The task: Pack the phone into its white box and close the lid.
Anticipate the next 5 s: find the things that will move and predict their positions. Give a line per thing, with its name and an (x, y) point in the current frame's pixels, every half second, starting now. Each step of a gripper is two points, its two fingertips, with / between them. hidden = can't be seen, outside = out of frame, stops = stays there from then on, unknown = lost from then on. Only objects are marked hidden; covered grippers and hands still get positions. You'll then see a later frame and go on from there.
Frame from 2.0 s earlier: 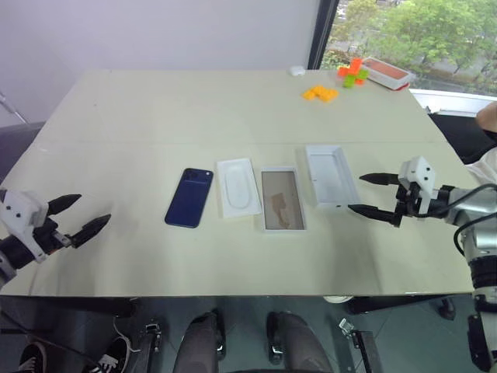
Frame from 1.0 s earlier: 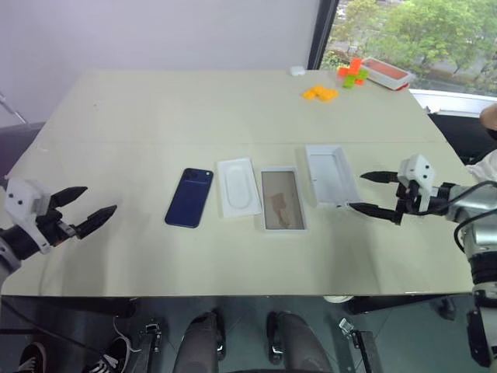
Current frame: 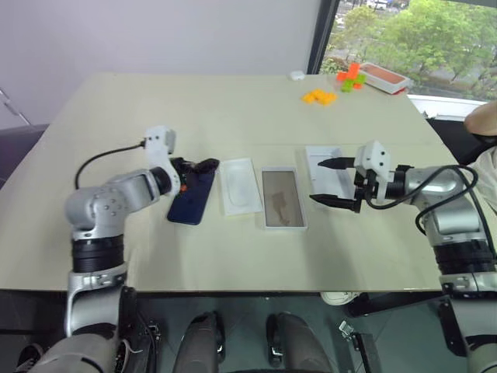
white insert tray: (241, 187) (241, 187) (241, 187) (241, 187) (243, 186) (244, 184) (259, 171) (283, 184) (283, 190) (282, 194) (278, 194)
left gripper: (208, 168)/(220, 162) (225, 190)/(241, 185) (228, 191)/(247, 183) (228, 191)/(237, 183) (230, 190)/(238, 183) (231, 190)/(234, 187) (245, 176)/(248, 173) (272, 190)/(274, 186) (273, 194)/(277, 191) (264, 186)/(275, 182) (226, 144)/(242, 152)
right gripper: (317, 164)/(309, 196) (316, 163)/(308, 196) (313, 163)/(304, 196) (313, 162)/(304, 194) (311, 159)/(301, 193) (311, 159)/(301, 193) (318, 178)/(314, 211) (322, 174)/(317, 207) (321, 171)/(315, 203) (317, 170)/(309, 201) (300, 166)/(288, 192)

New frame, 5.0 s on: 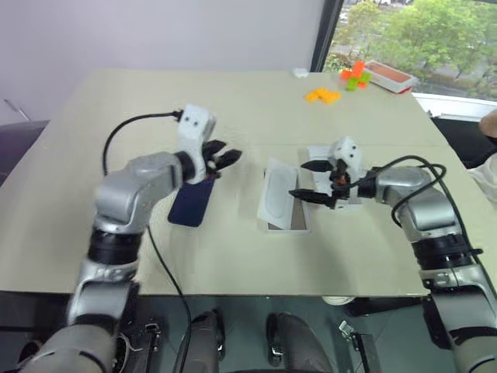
white insert tray: (278, 194) (279, 193) (279, 193) (285, 193) (288, 193) (291, 194) (296, 196) (298, 198) (297, 198) (288, 200) (288, 201)
white box base with brown interior: (286, 200) (286, 200) (286, 200) (290, 200) (293, 199) (295, 199) (297, 199) (297, 200) (296, 200) (288, 202) (288, 202)
left gripper: (226, 144)/(242, 152) (186, 148)/(200, 162) (185, 148)/(200, 161) (184, 144)/(199, 156) (184, 140)/(200, 152) (185, 137)/(200, 148) (185, 137)/(201, 148) (185, 137)/(201, 148) (184, 158)/(200, 171) (182, 151)/(196, 165) (180, 151)/(195, 165)
right gripper: (300, 166)/(288, 192) (275, 190)/(273, 195) (280, 207)/(279, 212) (275, 206)/(273, 212) (264, 207)/(263, 212) (254, 207)/(252, 213) (267, 192)/(265, 198) (279, 175)/(276, 180) (286, 194)/(284, 200) (275, 200)/(273, 204) (281, 193)/(280, 197)

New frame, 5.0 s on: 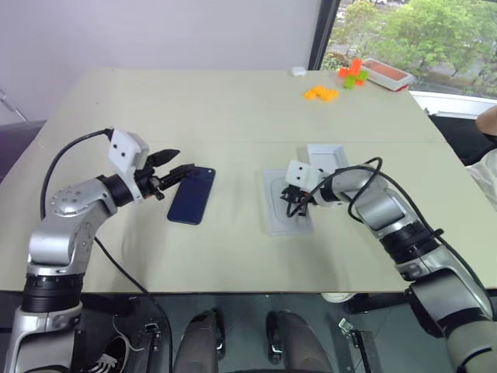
dark blue phone: (191, 197) (191, 197) (191, 197) (195, 194) (207, 195) (213, 196) (212, 196) (212, 196) (210, 196) (208, 196) (206, 197)
left gripper: (180, 151)/(195, 165) (155, 161)/(170, 169) (158, 187)/(166, 185) (179, 190)/(184, 184) (191, 193)/(198, 186) (196, 196)/(202, 189) (195, 196)/(200, 190) (193, 196)/(198, 191) (193, 197)/(200, 191) (195, 198)/(206, 191) (197, 200)/(211, 195)
right gripper: (281, 193)/(280, 197) (267, 150)/(265, 155) (224, 183)/(224, 190) (222, 197)/(222, 201) (223, 196)/(223, 201) (228, 195)/(228, 200) (228, 196)/(228, 200) (228, 196)/(228, 201) (227, 198)/(227, 203) (223, 201)/(223, 205) (223, 201)/(223, 206)

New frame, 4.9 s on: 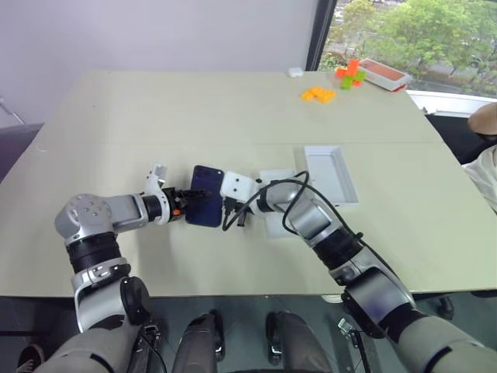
dark blue phone: (206, 197) (207, 197) (205, 194) (189, 174) (200, 176) (200, 172) (200, 168) (211, 168) (242, 177) (254, 191) (260, 197)
white insert tray: (287, 202) (287, 202) (287, 202) (289, 203) (289, 203) (274, 200) (259, 197) stops
white box base with brown interior: (287, 204) (287, 204) (287, 204) (289, 204) (289, 204) (274, 202) (259, 199) stops
left gripper: (196, 200)/(212, 194) (201, 203)/(205, 199) (198, 200)/(201, 197) (181, 184)/(184, 180) (192, 185)/(195, 181) (192, 181)/(195, 177) (192, 176)/(195, 173) (203, 177)/(206, 173) (234, 184)/(237, 181) (245, 195)/(250, 190) (242, 194)/(257, 178)
right gripper: (222, 201)/(222, 206) (224, 201)/(224, 206) (227, 190)/(224, 196) (269, 195)/(268, 207) (283, 224)/(287, 247) (269, 222)/(270, 239) (256, 220)/(253, 232) (255, 203)/(247, 233) (287, 182)/(280, 209) (284, 180)/(277, 209) (283, 177)/(276, 206)

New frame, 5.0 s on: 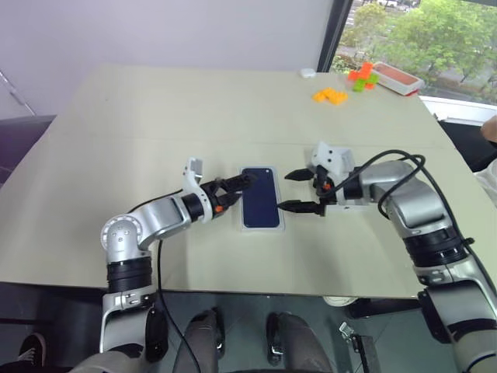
white box lid with phone picture: (340, 176) (340, 176) (340, 176) (340, 176) (340, 176) (340, 176) (340, 176) (341, 175) (312, 149) (267, 130) (229, 148)
left gripper: (242, 194)/(257, 178) (203, 165)/(224, 174) (192, 149)/(214, 170) (193, 145)/(216, 167) (195, 146)/(218, 166) (195, 146)/(219, 165) (196, 145)/(220, 164) (196, 145)/(220, 163) (195, 145)/(219, 163) (187, 146)/(212, 162) (175, 149)/(197, 164)
right gripper: (283, 177)/(276, 206) (295, 158)/(280, 180) (319, 154)/(297, 171) (333, 174)/(309, 182) (327, 178)/(305, 183) (325, 177)/(306, 181) (323, 176)/(307, 179) (321, 176)/(315, 179) (297, 147)/(294, 147) (261, 127)/(257, 125) (229, 141)/(225, 138)

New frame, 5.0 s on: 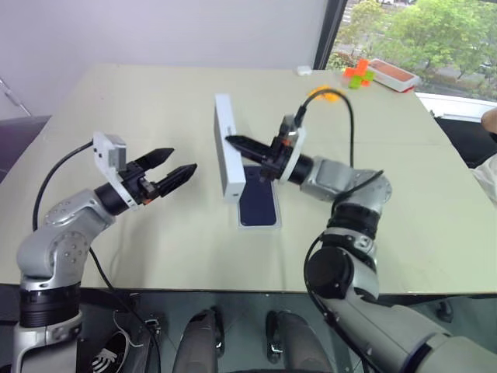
white box lid with phone picture: (229, 148) (238, 164) (228, 160) (225, 189) (224, 191) (224, 188) (227, 187) (234, 186) (242, 192) stops
left gripper: (175, 149)/(197, 164) (173, 156)/(196, 171) (174, 157)/(198, 171) (178, 160)/(201, 174) (184, 165)/(204, 175) (205, 173)/(210, 177) (217, 177)/(218, 180) (225, 178)/(227, 180) (244, 175)/(246, 177) (213, 172)/(215, 174) (204, 186)/(205, 188)
right gripper: (229, 141)/(225, 138) (236, 155)/(232, 152) (226, 152)/(222, 148) (223, 181)/(220, 179) (222, 180)/(218, 178) (223, 177)/(219, 174) (227, 173)/(220, 165) (269, 152)/(260, 141) (275, 159)/(260, 161) (275, 164)/(269, 167) (274, 178)/(272, 181)

